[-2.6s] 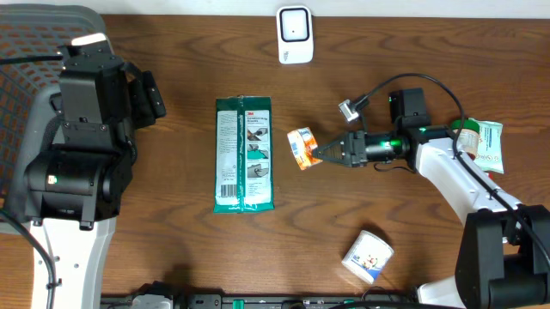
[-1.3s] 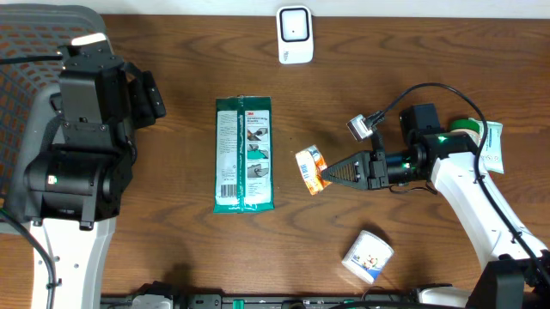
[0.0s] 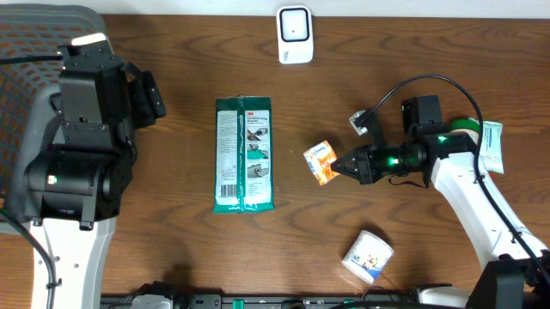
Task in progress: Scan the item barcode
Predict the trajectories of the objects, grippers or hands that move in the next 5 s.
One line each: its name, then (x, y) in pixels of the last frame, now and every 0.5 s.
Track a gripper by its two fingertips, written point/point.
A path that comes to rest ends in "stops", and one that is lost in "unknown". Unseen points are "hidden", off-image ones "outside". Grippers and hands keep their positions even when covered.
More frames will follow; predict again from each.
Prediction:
small orange and white box: (321, 163) (348, 129) (331, 53) (313, 41) (296, 28) (297, 27) (299, 30) (298, 33) (303, 32) hidden (295, 21)
robot's right gripper: (334, 166)/(334, 166) (361, 131)/(361, 131) (348, 57)/(348, 57) (311, 33)/(311, 33) (300, 31)/(300, 31) (315, 30)/(315, 30) (313, 30)/(313, 30) (311, 33)/(311, 33) (315, 38)/(315, 38) (320, 9)/(320, 9) (315, 9)/(315, 9)

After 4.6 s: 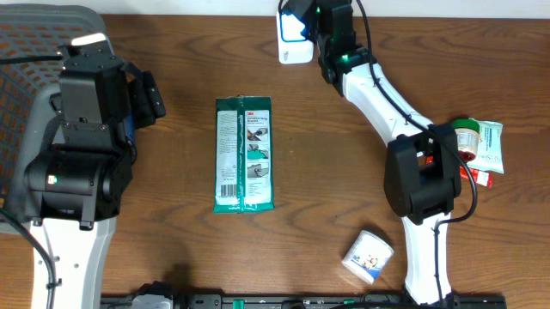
small orange and white box: hidden (295, 21) (293, 18) (293, 10) (332, 55) (380, 113) (422, 164) (437, 191) (434, 195) hidden hidden
robot's right gripper: outside (309, 18)/(309, 18) (304, 22)/(304, 22) (302, 12)/(303, 12) (351, 30)/(352, 30) (396, 127)/(396, 127) (419, 159)/(435, 157) (406, 159)/(449, 157) (362, 160)/(398, 165) (365, 175)/(402, 187) (366, 228)/(402, 255)

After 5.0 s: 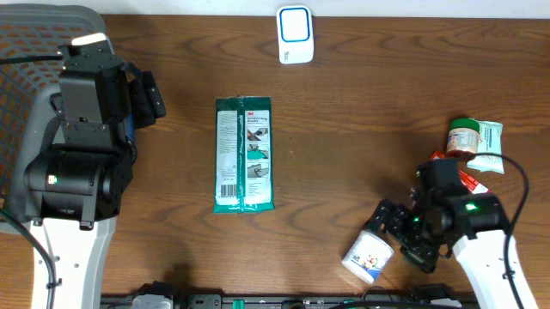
white tub with blue label: (368, 257) (368, 257) (363, 249) (346, 219) (324, 184) (335, 176) (334, 174) (322, 175) (313, 173) (320, 165) (340, 148)
robot's right gripper: (366, 228)/(402, 255) (354, 244)/(382, 274) (355, 239)/(376, 262) (345, 205)/(364, 219) (319, 177)/(324, 179) (339, 172)/(336, 174) (336, 171)/(333, 170) (316, 177)/(311, 167) (315, 176)/(310, 169) (324, 153)/(322, 150) (336, 162)/(350, 168)

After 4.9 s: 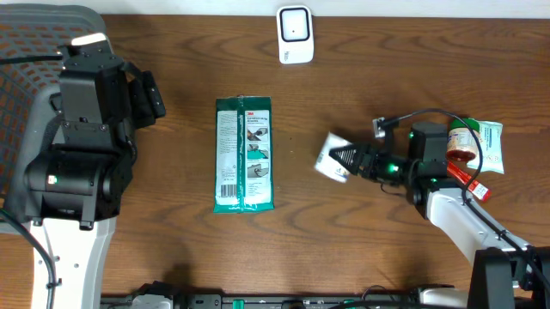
white tub with blue label: (336, 157) (358, 114) (353, 69) (307, 21) (298, 20) (294, 22) (292, 22) (295, 20) hidden hidden (425, 148)
robot's right gripper: (333, 155)/(345, 161) (365, 115)/(395, 112) (328, 49)/(353, 34) (293, 12)/outside (301, 30)/(300, 11) (292, 31)/(294, 13) (289, 31)/(293, 13) (291, 28)/(297, 11) (332, 36)/(356, 15) (399, 119)/(427, 112) (403, 150)/(444, 150)

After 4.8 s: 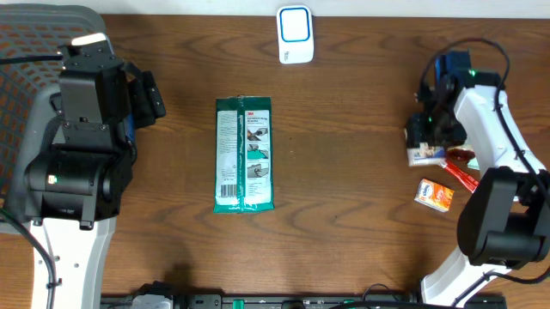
robot's left gripper: (83, 93)/(138, 79) (83, 93)/(138, 79) (83, 93)/(139, 79) (108, 96)/(161, 85) (180, 121)/(182, 120) (198, 146)/(199, 146) (208, 161)/(209, 161) (213, 163)/(214, 162) stops
robot's right gripper: (411, 145)/(437, 145) (405, 151)/(447, 151) (377, 102)/(411, 110) (324, 121)/(353, 122) (283, 145)/(307, 144) (270, 152)/(293, 153) (267, 156)/(288, 159) (252, 166)/(266, 169) (241, 169)/(254, 171) (238, 169)/(254, 170) (238, 161)/(251, 162)

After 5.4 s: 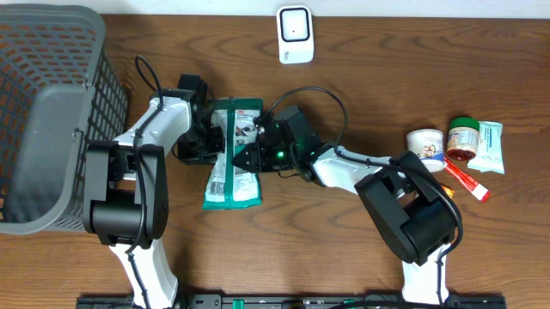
green 3M gloves packet: (234, 154) (236, 153) (242, 155) (256, 165) (273, 178) (288, 176) (295, 175) (327, 176) (368, 159) (366, 138) (341, 120)
robot's left gripper: (213, 163)/(215, 162) (213, 163)/(215, 162) (213, 162)/(217, 161) (201, 128)/(211, 126) (137, 105)/(156, 98) (73, 121)/(105, 100) (61, 132)/(101, 105) stops
robot's right gripper: (232, 161)/(241, 161) (229, 163)/(238, 163) (238, 166)/(238, 166) (251, 173)/(251, 173) (281, 187)/(281, 187) (290, 187)/(290, 187) (297, 180)/(297, 180) (328, 199)/(328, 199) (365, 172)/(365, 172) (392, 162)/(392, 162) (361, 139)/(361, 139)

